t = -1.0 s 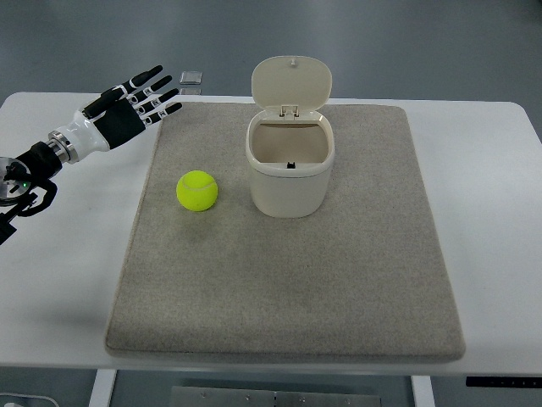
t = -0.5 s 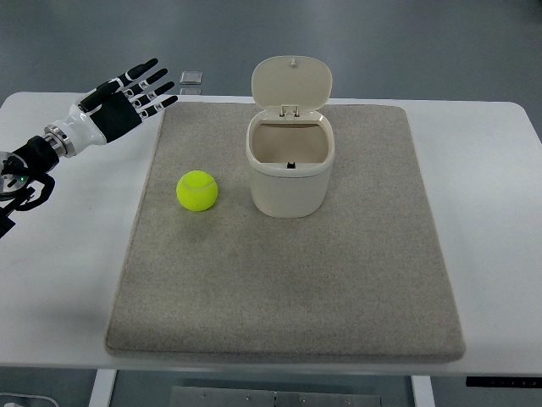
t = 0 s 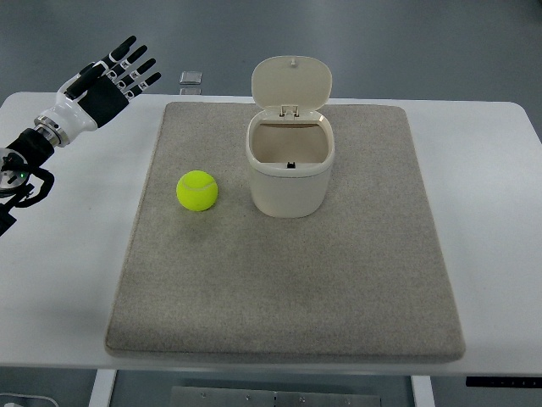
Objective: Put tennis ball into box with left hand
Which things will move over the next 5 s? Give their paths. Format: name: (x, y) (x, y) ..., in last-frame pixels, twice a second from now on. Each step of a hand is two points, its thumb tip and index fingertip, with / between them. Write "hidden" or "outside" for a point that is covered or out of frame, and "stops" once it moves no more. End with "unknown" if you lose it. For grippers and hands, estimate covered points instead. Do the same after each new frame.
yellow tennis ball: (197, 191) (197, 191) (197, 191) (197, 191) (197, 191) (191, 193) (188, 192) (186, 173) (211, 135) (257, 134) (271, 139)
black and white robot hand: (108, 65)/(135, 37) (139, 108)/(151, 66) (150, 143)/(163, 90) (157, 174)/(186, 122) (164, 205)/(209, 155) (172, 215)/(213, 179) (177, 212)/(211, 185) (174, 192)/(212, 166) (195, 150)/(241, 127) (238, 145)/(287, 127) (250, 150)/(300, 132)

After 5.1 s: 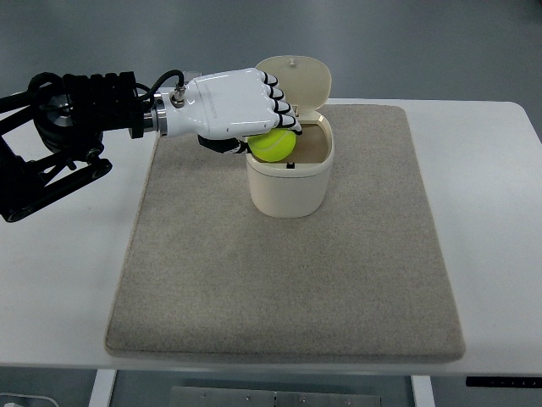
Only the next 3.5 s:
yellow tennis ball: (272, 140) (282, 162) stops
black and white robot hand: (252, 150)/(302, 132) (255, 147)/(313, 126) (233, 147)/(272, 104) (211, 147)/(232, 81) (191, 134)/(196, 63) (174, 101)/(168, 51) (149, 81)/(151, 55) (145, 75)/(150, 56)

